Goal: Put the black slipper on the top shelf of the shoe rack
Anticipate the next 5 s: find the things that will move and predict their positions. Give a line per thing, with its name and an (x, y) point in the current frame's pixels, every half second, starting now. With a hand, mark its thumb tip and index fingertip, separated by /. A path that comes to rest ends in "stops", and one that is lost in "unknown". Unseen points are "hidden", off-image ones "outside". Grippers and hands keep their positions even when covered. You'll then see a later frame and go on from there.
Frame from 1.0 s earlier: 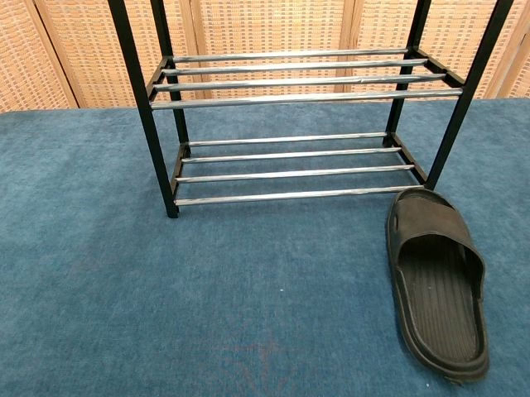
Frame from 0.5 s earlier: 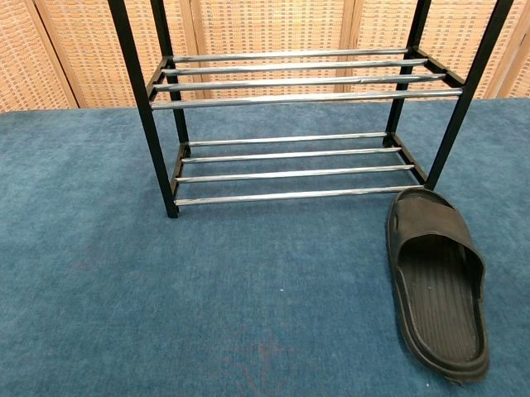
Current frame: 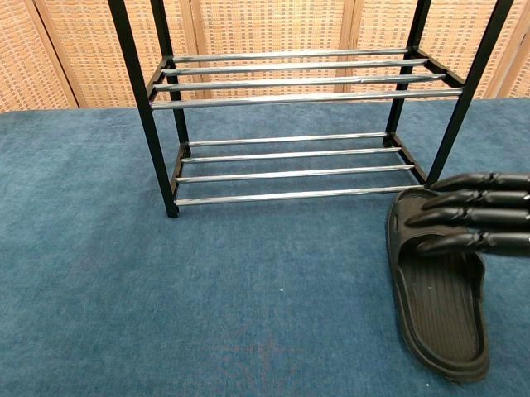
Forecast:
black slipper: (436, 283) (436, 283) (436, 283) (436, 283) (450, 291) (480, 270) (510, 247) (459, 163) (411, 80) (375, 52) (365, 40)
five-fingered robot hand: (528, 294)/(417, 249) (510, 323)/(394, 287) (507, 331)/(392, 303) (504, 334)/(388, 313) (506, 344)/(405, 326) (521, 330)/(436, 316) (528, 328)/(476, 322) (519, 219)/(415, 219) (466, 127)/(365, 126) (414, 93)/(326, 89) (400, 75)/(319, 70)

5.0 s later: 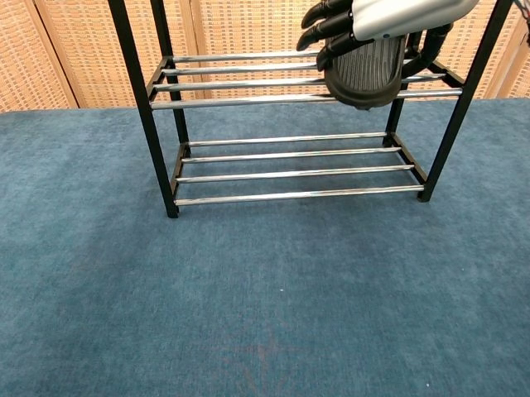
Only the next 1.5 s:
black slipper: (364, 39) (359, 47) (359, 54) (359, 55)
five-fingered robot hand: (400, 74)/(319, 69) (422, 79)/(313, 66) (476, 95)/(351, 49) outside

